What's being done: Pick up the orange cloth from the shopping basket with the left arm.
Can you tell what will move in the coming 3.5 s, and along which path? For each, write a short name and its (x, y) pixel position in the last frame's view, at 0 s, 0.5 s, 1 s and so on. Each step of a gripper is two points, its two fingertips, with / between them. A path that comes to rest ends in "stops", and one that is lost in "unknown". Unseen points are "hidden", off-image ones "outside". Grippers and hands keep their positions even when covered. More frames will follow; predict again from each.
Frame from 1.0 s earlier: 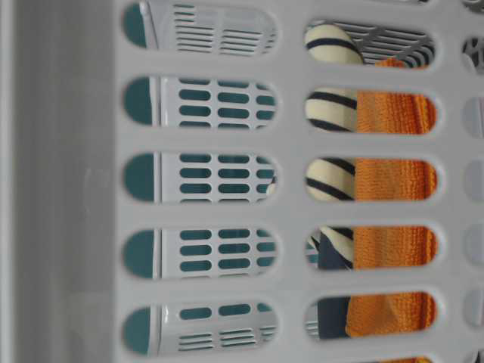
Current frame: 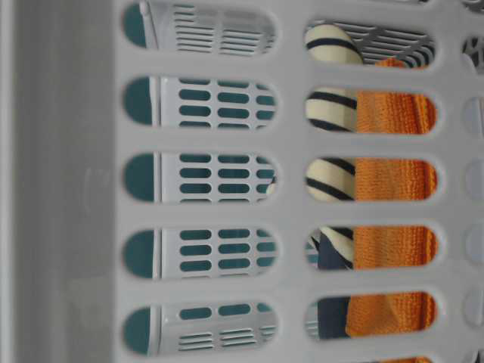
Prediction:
orange cloth: (401, 212) (401, 212) (401, 213) (395, 216) (291, 210) (87, 200) hidden hidden
robot gripper: outside (246, 216)/(232, 197) (387, 212)/(386, 195) (425, 215)/(422, 204) (290, 213)/(287, 204) (83, 212)/(82, 204) outside outside

